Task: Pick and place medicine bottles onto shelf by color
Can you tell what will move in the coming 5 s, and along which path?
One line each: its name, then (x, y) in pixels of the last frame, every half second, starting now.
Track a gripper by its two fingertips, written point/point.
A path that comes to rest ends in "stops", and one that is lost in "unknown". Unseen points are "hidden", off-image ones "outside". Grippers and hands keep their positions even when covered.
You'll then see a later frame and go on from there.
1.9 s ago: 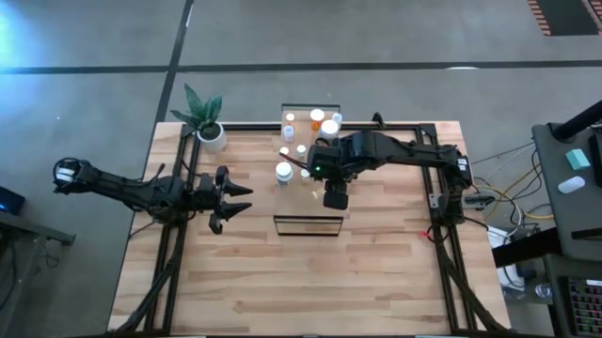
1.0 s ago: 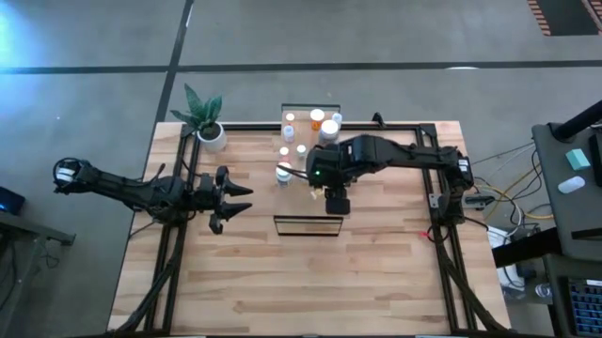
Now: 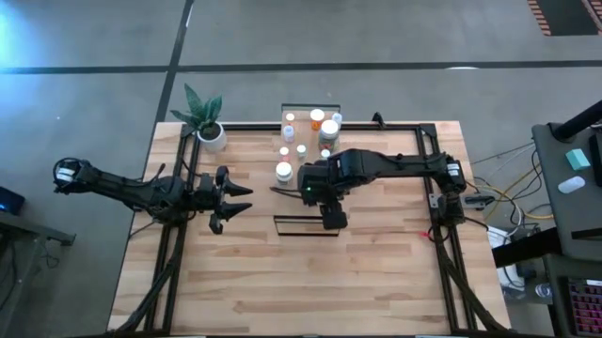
robot's right gripper: (322, 208)/(321, 198) (314, 198)/(312, 187) (320, 200)/(318, 195) (316, 201)/(313, 188) (315, 196)/(313, 191) (315, 198)/(313, 190) (315, 199)/(314, 191) (316, 197)/(315, 191) (328, 193)/(327, 188) (327, 197)/(326, 191) (329, 189)/(330, 183)

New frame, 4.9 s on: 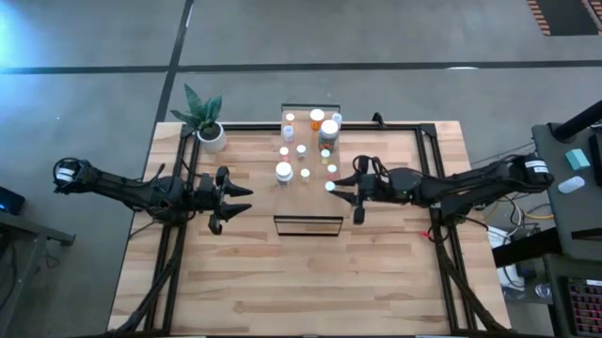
robot's left gripper: (253, 192)/(252, 204) (253, 193)/(252, 204) (253, 193)/(252, 204) (254, 193)/(253, 205) (253, 193)/(252, 204) (253, 192)/(252, 204) (254, 193)/(253, 204) (258, 194)/(258, 203) (254, 174)/(254, 174) (244, 161)/(244, 161) (239, 159)/(239, 159)
robot's right gripper: (329, 189)/(330, 183) (327, 188)/(328, 182) (326, 185)/(327, 180) (323, 187)/(325, 182) (325, 190)/(327, 183) (325, 194)/(328, 183) (324, 197)/(328, 181) (346, 197)/(349, 181) (362, 183)/(362, 182) (377, 169)/(377, 169) (385, 165)/(385, 165)

